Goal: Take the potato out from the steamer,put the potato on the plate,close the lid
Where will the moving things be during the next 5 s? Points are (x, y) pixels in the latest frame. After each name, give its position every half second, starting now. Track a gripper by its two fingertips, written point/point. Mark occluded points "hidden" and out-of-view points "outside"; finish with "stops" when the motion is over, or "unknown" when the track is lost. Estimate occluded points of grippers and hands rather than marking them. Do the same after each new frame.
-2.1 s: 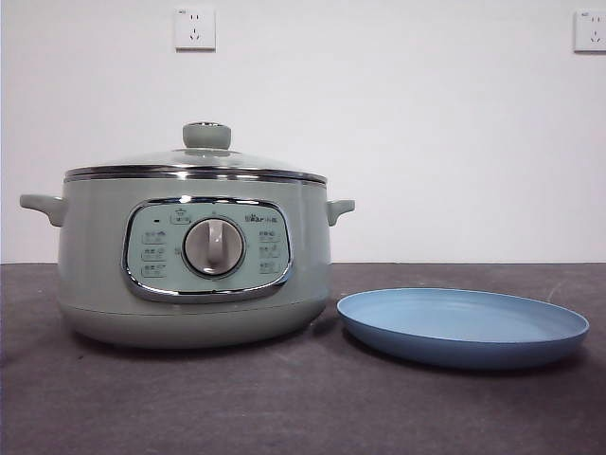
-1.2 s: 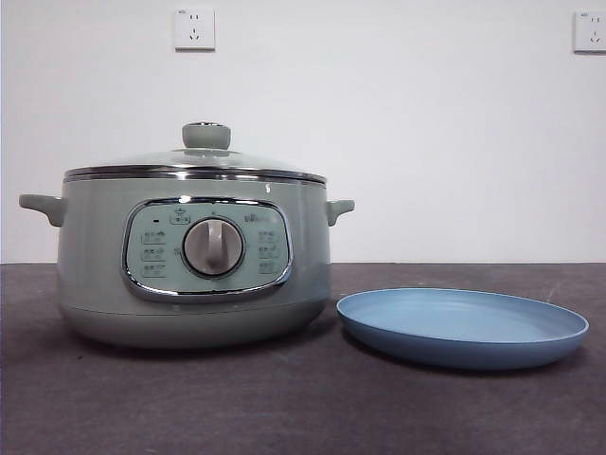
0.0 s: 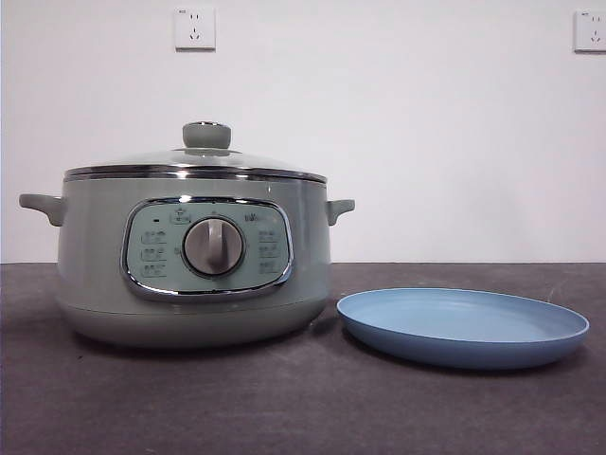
glass lid with green knob: (196, 159) (196, 159) (196, 159) (196, 159) (194, 158) (190, 138) (179, 53) hidden hidden hidden hidden
left gripper: outside outside (171, 94)/(234, 72) (176, 138)/(239, 124) (184, 145)/(233, 143) (182, 122)/(228, 122) (165, 21)/(214, 25) outside outside outside outside
right gripper: outside outside outside outside outside outside outside outside (184, 53)/(260, 102) (173, 182)/(243, 193) (204, 222)/(246, 224)

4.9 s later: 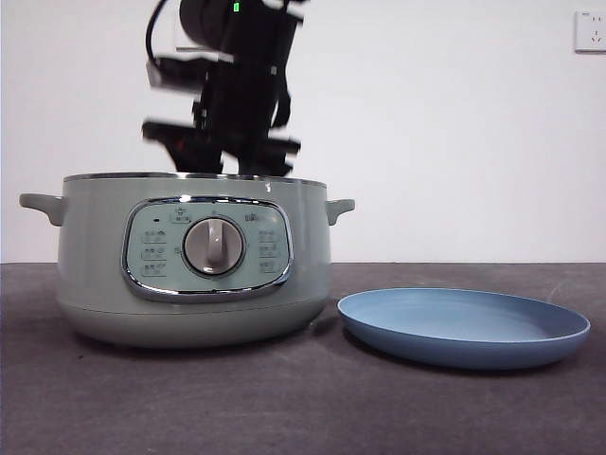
glass lid with green knob: hidden hidden (126, 0) (126, 0) (126, 0) hidden (187, 43) (207, 140) (198, 155) (195, 159) (195, 159)
orange-brown potato: hidden (400, 4) (419, 61) (444, 226) (453, 303) (467, 304) stops
left gripper: outside outside outside outside outside outside outside (196, 116)/(241, 114) (190, 138)/(235, 138) (183, 129)/(237, 122) outside
right gripper: (204, 222)/(246, 224) outside (397, 87)/(447, 68) (411, 229)/(461, 213) (417, 289)/(471, 278) (420, 155)/(497, 162) outside outside outside outside outside

